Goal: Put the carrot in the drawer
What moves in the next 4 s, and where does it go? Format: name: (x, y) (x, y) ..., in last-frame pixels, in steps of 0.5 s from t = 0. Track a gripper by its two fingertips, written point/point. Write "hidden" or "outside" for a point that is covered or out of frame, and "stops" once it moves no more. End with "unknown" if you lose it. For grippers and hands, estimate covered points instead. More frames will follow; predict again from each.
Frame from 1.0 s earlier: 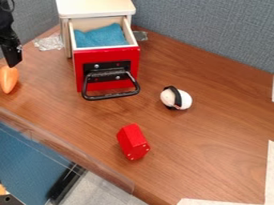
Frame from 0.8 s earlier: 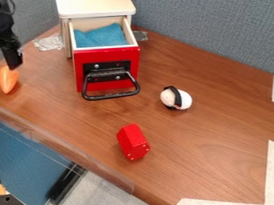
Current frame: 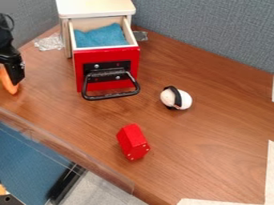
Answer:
orange toy carrot: (9, 80) (3, 72) (0, 80) (23, 56) (47, 32) (69, 21) (85, 29) (96, 31) (89, 42)
black robot gripper: (0, 78)/(17, 83) (0, 74)/(13, 78) (0, 83)/(10, 89) (18, 61)/(34, 66) (37, 38)/(58, 44) (59, 28)/(80, 33) (75, 36)/(95, 41) (88, 34)/(108, 41) (84, 35)/(109, 43)

